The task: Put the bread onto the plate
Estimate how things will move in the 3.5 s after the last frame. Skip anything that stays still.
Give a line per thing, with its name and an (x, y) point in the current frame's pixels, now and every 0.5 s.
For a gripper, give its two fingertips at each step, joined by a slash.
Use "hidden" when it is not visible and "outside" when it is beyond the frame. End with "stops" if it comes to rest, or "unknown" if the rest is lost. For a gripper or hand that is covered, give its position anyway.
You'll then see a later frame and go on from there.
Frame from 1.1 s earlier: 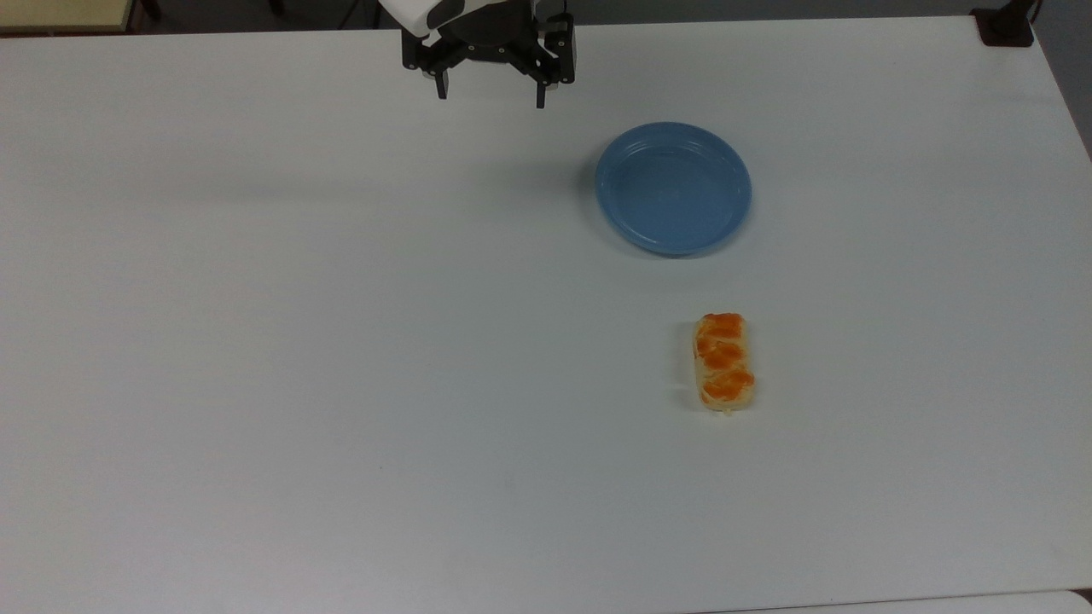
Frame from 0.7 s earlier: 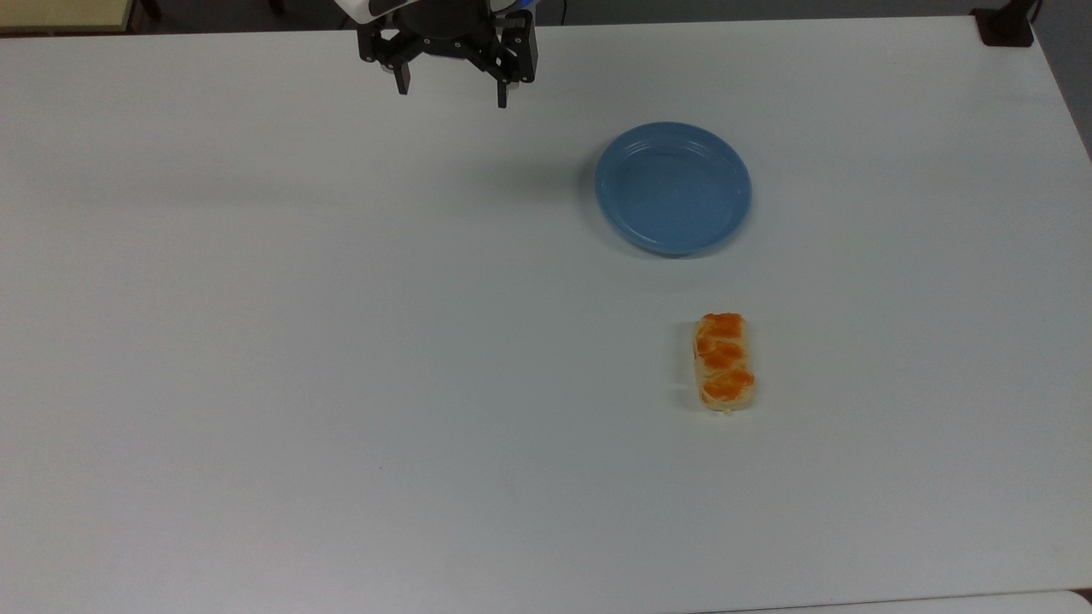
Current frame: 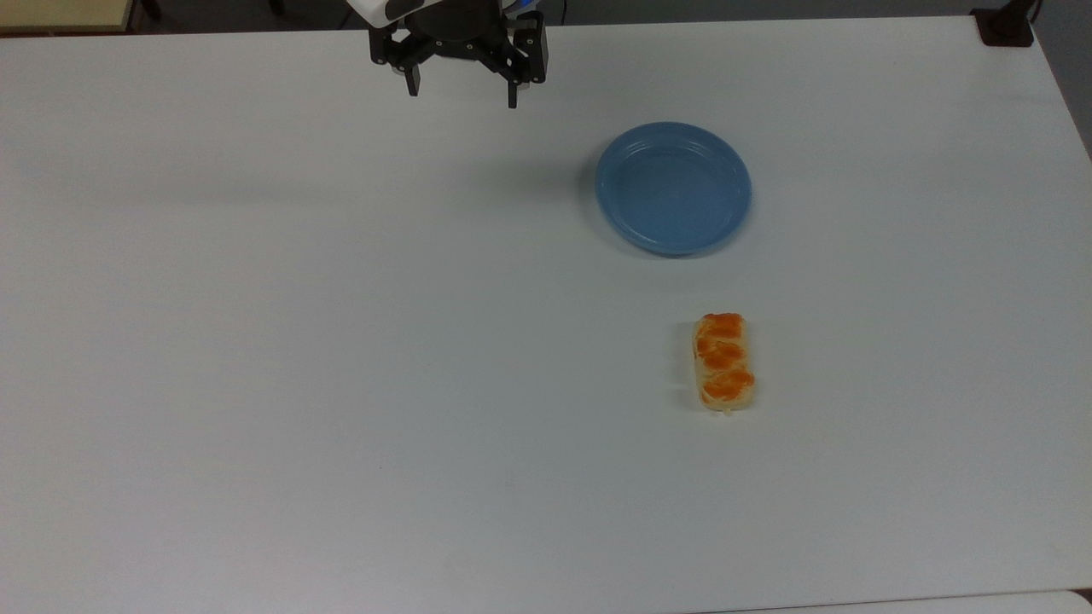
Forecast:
toasted bread: (723, 362) (723, 362) (723, 362) (723, 362) (724, 363) (720, 344) (685, 231) (667, 171)
gripper: (419, 89)/(509, 100) (423, 100)/(512, 109) (514, 177)/(603, 174) (653, 264)/(736, 259) (678, 345)/(753, 346) (712, 358)/(748, 359) (663, 210)/(687, 208) (653, 159)/(677, 156)

